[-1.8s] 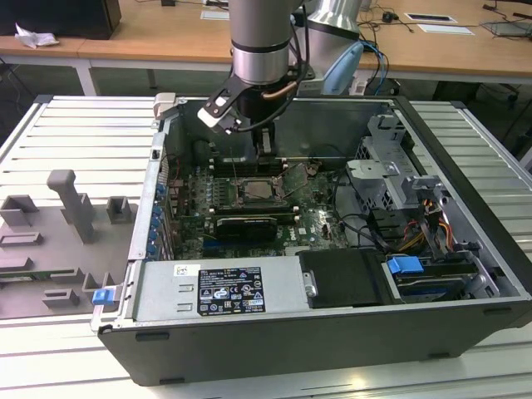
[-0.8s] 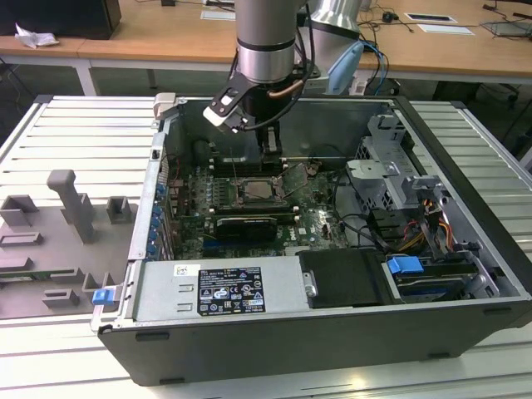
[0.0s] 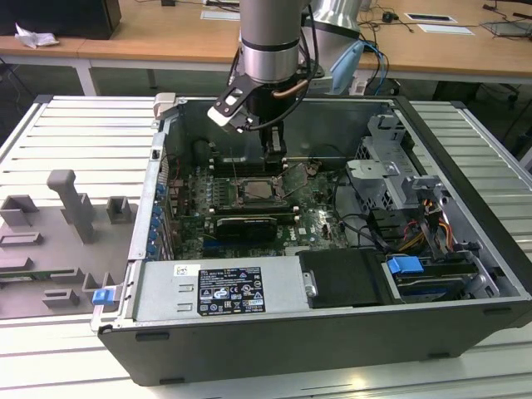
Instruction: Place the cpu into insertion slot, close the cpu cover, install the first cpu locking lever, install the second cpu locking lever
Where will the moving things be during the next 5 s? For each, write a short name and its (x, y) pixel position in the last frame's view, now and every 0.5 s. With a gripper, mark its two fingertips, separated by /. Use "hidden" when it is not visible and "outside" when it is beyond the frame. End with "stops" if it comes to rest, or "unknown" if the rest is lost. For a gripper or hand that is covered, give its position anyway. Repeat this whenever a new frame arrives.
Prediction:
gripper: (271, 172)/(271, 172) (271, 172)/(271, 172) (275, 171)/(275, 171) (280, 169)/(279, 169) (283, 169)/(283, 168) (283, 168)/(283, 168) (284, 168)/(284, 168) (288, 168)/(288, 167) (292, 168)/(292, 167) (295, 168)/(295, 167) (301, 167)/(301, 167)

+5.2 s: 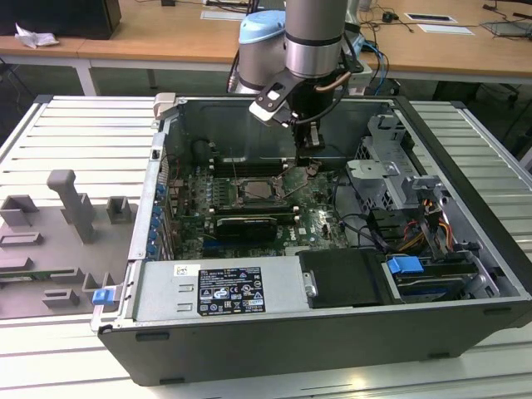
gripper: (302, 167)/(301, 167) (305, 170)/(305, 169) (311, 170)/(310, 170) (317, 173)/(316, 172) (315, 176)/(315, 176) (312, 177)/(312, 176) (310, 177)/(310, 177) (308, 177)/(307, 177) (305, 177)/(305, 177) stops

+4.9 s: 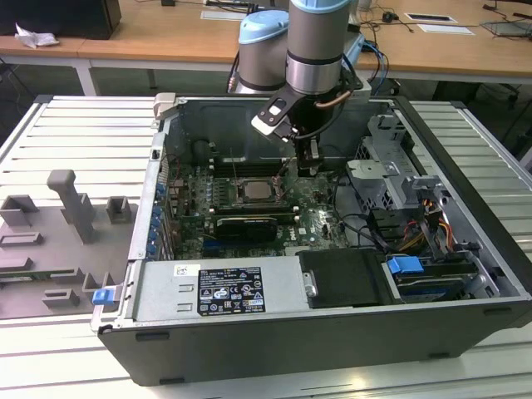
metal CPU socket cover: (285, 177) (284, 177) (282, 176) (281, 176) (279, 176) (279, 176) (278, 176) (277, 176) (275, 176) (258, 190) (258, 190)
gripper: (302, 178)/(302, 177) (300, 178)/(300, 177) (299, 178)/(299, 178) (297, 178)/(297, 178) (295, 178)/(295, 178) (293, 178)/(293, 178) (292, 178)/(292, 178) (288, 178)/(288, 178) (286, 179)/(286, 178) stops

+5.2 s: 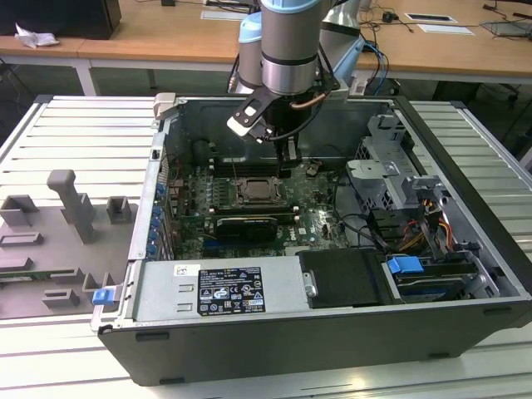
gripper: (284, 179)/(284, 179) (283, 179)/(283, 179) (282, 179)/(282, 179) (280, 180)/(280, 179) (269, 183)/(269, 183) (266, 185)/(266, 185) (261, 185)/(261, 185) (259, 185)/(259, 185) (259, 184)/(259, 184) (259, 180)/(259, 180) (259, 175)/(259, 175)

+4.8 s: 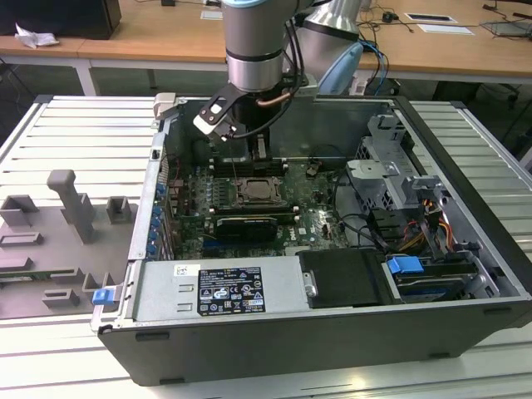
gripper: (259, 178)/(259, 178) (260, 172)/(259, 171) (260, 167)/(260, 167) stops

